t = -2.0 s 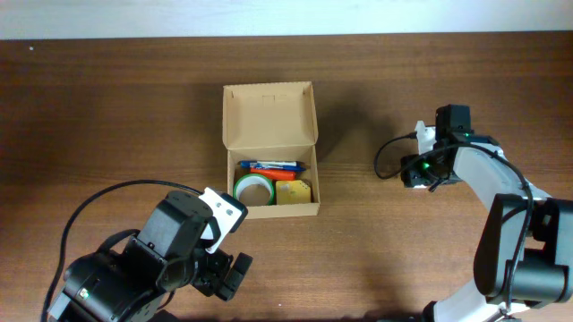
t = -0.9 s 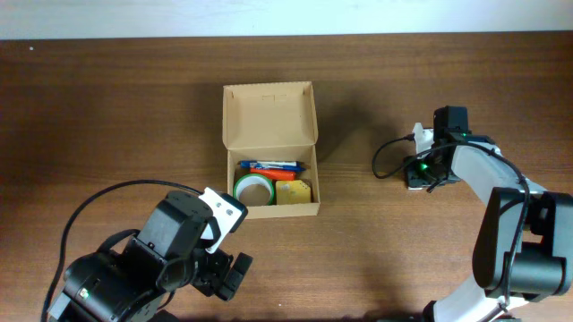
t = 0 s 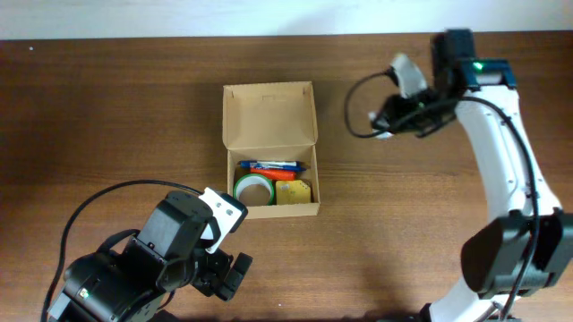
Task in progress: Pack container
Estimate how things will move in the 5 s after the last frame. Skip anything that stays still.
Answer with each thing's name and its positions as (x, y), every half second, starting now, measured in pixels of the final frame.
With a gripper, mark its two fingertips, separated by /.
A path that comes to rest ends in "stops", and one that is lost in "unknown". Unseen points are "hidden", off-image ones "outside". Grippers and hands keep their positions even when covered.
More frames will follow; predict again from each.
small blue and white packet: (381, 125) (349, 142) (322, 165) (301, 182) hidden (302, 192) stops
robot's left gripper: (205, 231)/(250, 261) (205, 231)/(250, 261) (205, 231)/(250, 261) (205, 231)/(250, 261) (205, 231)/(250, 261) (205, 231)/(250, 261) (205, 231)/(250, 261) (207, 227)/(252, 258) (215, 211)/(260, 241) (203, 178)/(220, 182) (207, 134)/(207, 134)
robot's right gripper: (375, 125)/(381, 124) (311, 134)/(317, 132) (303, 163)/(309, 162) (293, 183)/(299, 182) (295, 179)/(302, 179) (294, 182)/(309, 181) (290, 191)/(304, 190) (306, 190)/(307, 189) (314, 189)/(314, 189) (345, 164)/(345, 164) (356, 127)/(356, 127)

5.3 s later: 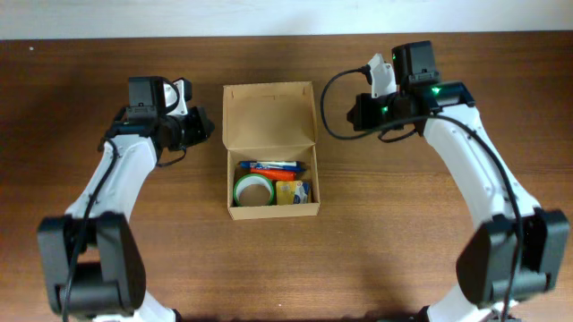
cardboard box with lid: (271, 150) (271, 150) (271, 149) (272, 150) (276, 161) (274, 179) stops
robot's left gripper: (213, 126)/(213, 126) (228, 123)/(228, 123) (234, 117)/(234, 117) (235, 100)/(235, 100) (234, 96)/(234, 96) (238, 132)/(238, 132) (235, 152)/(235, 152) (243, 172)/(243, 172) (246, 182)/(246, 182) (246, 195)/(246, 195) (244, 198)/(244, 198)
robot's right gripper: (349, 116)/(349, 116) (328, 118)/(328, 118) (307, 116)/(307, 116) (309, 112)/(309, 112) (307, 111)/(307, 111) (301, 164)/(301, 164) (330, 170)/(330, 170) (338, 189)/(338, 189) (312, 196)/(312, 196) (310, 203)/(310, 203) (312, 205)/(312, 205)

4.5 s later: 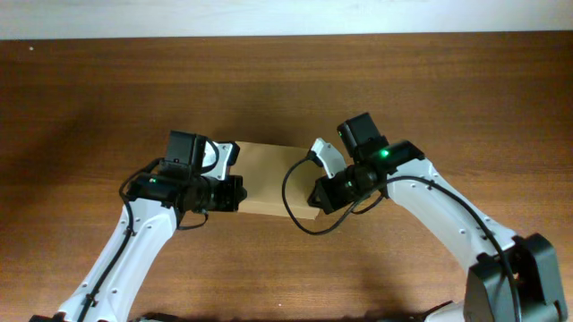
robot's left gripper: (246, 195)/(246, 195) (244, 198)/(244, 198) (218, 195)/(218, 195) (227, 190)/(227, 190) (237, 186)/(237, 186) (217, 202)/(217, 202) (188, 280)/(188, 280) (164, 284)/(213, 287) (164, 284)/(213, 287) (157, 240)/(209, 250) (147, 219)/(202, 234)
robot's right gripper: (310, 203)/(310, 203) (312, 205)/(312, 205) (317, 191)/(317, 191) (334, 211)/(334, 211) (337, 218)/(337, 218) (341, 223)/(341, 223) (376, 254)/(376, 254) (381, 309)/(416, 274) stops

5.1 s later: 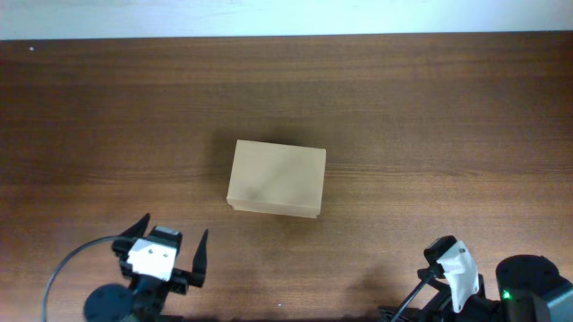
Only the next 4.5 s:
robot's left gripper: (153, 216)/(206, 231) (171, 215)/(217, 227) stops
robot's right gripper: (381, 309)/(417, 274) (381, 309)/(417, 274) (381, 309)/(417, 274) (381, 309)/(417, 274) (387, 299)/(427, 265) (385, 251)/(431, 225) (370, 239)/(412, 220) (363, 239)/(404, 221) stops

